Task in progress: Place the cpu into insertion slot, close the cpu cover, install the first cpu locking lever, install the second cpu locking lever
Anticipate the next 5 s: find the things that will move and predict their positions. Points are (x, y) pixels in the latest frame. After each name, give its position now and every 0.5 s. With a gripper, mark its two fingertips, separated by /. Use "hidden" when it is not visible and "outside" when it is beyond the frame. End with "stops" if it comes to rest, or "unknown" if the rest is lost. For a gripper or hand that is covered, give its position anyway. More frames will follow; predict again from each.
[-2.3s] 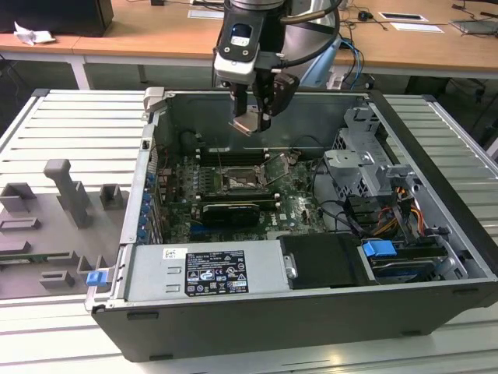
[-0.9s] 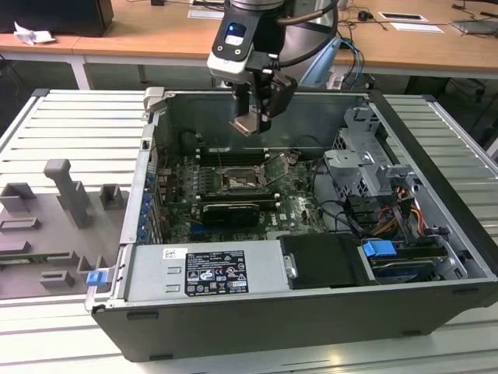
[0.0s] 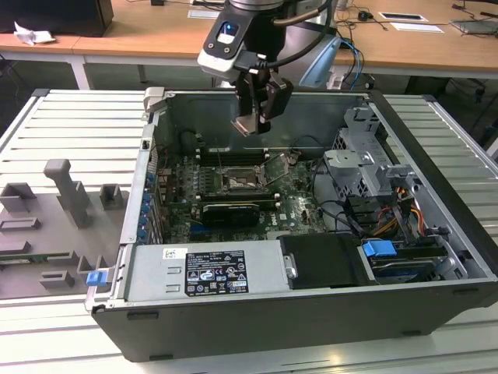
silver square cpu: (251, 125) (251, 125) (251, 126) (251, 126) (252, 128) (253, 129) (253, 131) (253, 132) (252, 136) (252, 140) (251, 144)
gripper: (261, 135)/(247, 120) (261, 136)/(247, 120) (261, 136)/(248, 121) (261, 137)/(249, 121) (260, 140)/(251, 123) (259, 142)/(252, 125) (258, 143)/(254, 126) (257, 145)/(254, 128) (256, 150)/(254, 133) (256, 153)/(253, 136) (256, 156)/(251, 139)

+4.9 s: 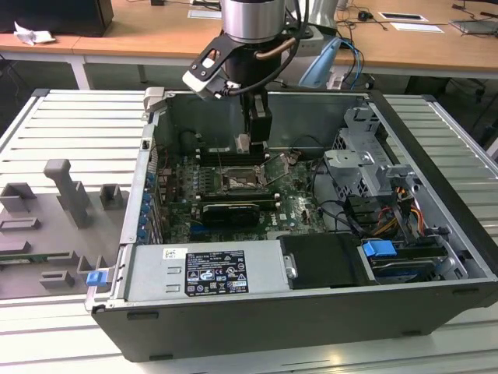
silver square cpu: (251, 143) (251, 145) (250, 147) (250, 150) (250, 151) (250, 152) (250, 153) (250, 154) stops
gripper: (256, 155)/(252, 138) (256, 158)/(251, 141) (255, 161)/(251, 144) (255, 163)/(251, 145) (255, 163)/(250, 146) (255, 164)/(250, 147) (255, 166)/(250, 148) (255, 167)/(250, 150) stops

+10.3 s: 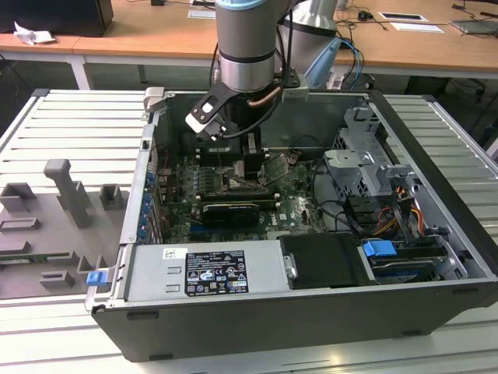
silver square cpu: (247, 169) (246, 171) (245, 172) (244, 174) (243, 175) stops
gripper: (251, 181)/(249, 164) (250, 181)/(247, 164) (247, 182)/(244, 166) (246, 186)/(244, 169) (245, 188)/(243, 172) stops

